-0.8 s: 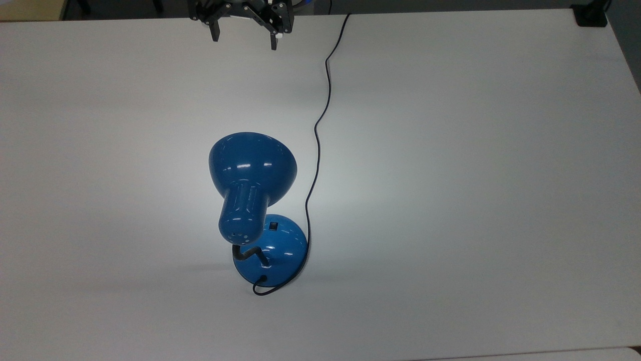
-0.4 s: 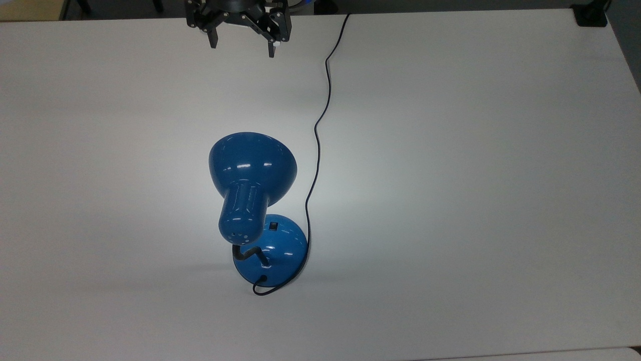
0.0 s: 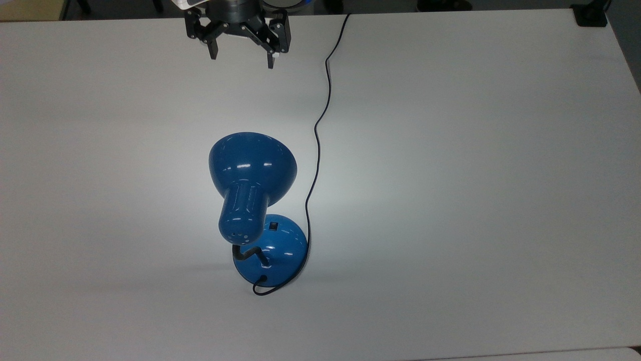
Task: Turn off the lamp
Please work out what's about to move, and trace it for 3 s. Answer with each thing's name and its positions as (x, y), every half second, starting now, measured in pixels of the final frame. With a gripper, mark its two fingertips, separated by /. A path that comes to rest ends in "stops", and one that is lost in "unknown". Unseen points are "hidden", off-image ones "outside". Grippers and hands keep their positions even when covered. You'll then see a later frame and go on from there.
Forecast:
black robot gripper: (213, 58)/(270, 68) (228, 151)/(264, 156) (247, 197)/(256, 199) (256, 221)/(262, 222) (268, 229)/(274, 230) (273, 231)/(278, 232) (272, 211)/(278, 212)

